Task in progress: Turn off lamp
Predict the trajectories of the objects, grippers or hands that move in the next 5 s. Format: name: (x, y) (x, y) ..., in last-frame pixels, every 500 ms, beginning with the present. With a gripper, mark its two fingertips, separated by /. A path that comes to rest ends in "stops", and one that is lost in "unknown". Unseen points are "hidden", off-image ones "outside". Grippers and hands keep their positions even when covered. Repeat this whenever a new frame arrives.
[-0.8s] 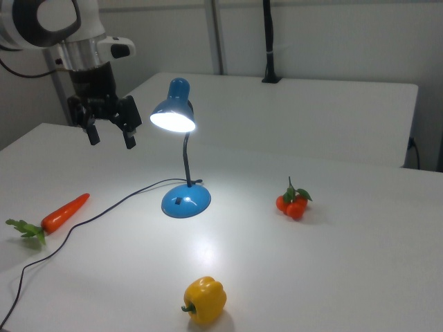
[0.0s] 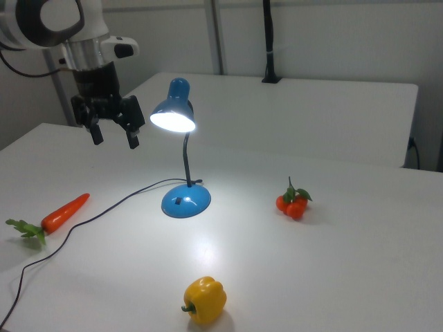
gripper: (134, 147)/(102, 143) (139, 144)/(108, 141) (133, 148)/(117, 146) (125, 148)/(125, 148) (133, 165)/(133, 164) (155, 188)/(155, 188) (173, 201)/(173, 201) (184, 205)/(184, 205) (182, 201)/(181, 201) stops

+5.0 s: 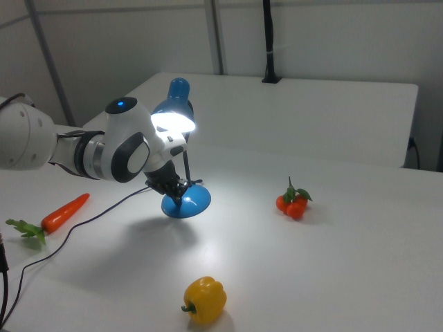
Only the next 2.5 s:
gripper: (180, 202)/(180, 202) (175, 215)/(175, 215) (161, 204)/(161, 204) (146, 180)/(146, 180) (133, 152)/(133, 152) (124, 151)/(115, 150)

